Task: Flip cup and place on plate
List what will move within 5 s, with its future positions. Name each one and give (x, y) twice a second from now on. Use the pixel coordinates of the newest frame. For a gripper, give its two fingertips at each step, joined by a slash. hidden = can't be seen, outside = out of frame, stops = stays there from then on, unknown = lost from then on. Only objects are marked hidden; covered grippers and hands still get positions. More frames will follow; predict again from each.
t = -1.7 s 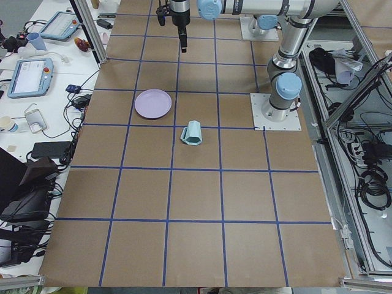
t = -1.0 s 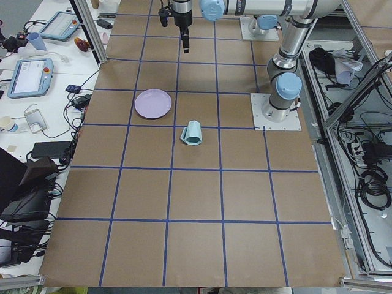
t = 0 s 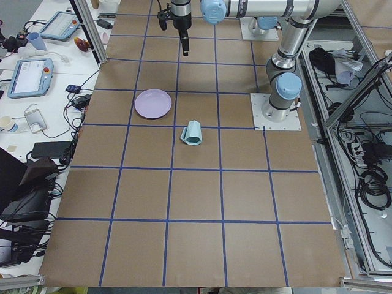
robot's left gripper: (186, 57)/(183, 45) (185, 60)/(182, 47) (184, 73)/(180, 59) (185, 94)/(180, 78) (189, 114)/(187, 96) (192, 132)/(191, 113) (193, 139)/(192, 120) (194, 142)/(193, 124) (194, 141)/(193, 124) (194, 140)/(192, 123) (194, 136)/(192, 125)

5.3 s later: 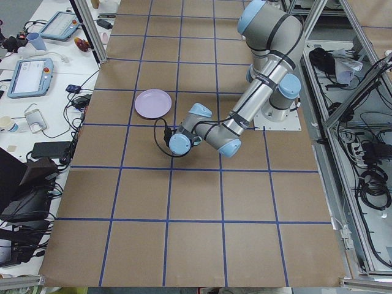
mint green faceted cup: (192, 134) (187, 131) (180, 127) (169, 119) (153, 108) (149, 101) (149, 97) (149, 99) stops
robot's left gripper: (192, 134)/(191, 127) (189, 130)/(189, 128) (183, 125)/(182, 123) (166, 112)/(166, 110) (153, 100)/(154, 98) (151, 90)/(151, 89) (151, 93)/(152, 92) (152, 94)/(153, 93) (152, 96)/(154, 91) (151, 91)/(156, 79) (157, 75)/(161, 64)

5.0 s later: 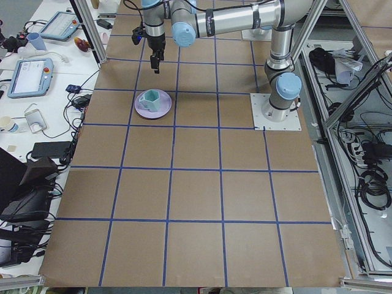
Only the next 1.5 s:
robot's left gripper: (157, 75)/(161, 64) (165, 66)/(168, 54) (172, 62)/(175, 50) (176, 60)/(179, 48)

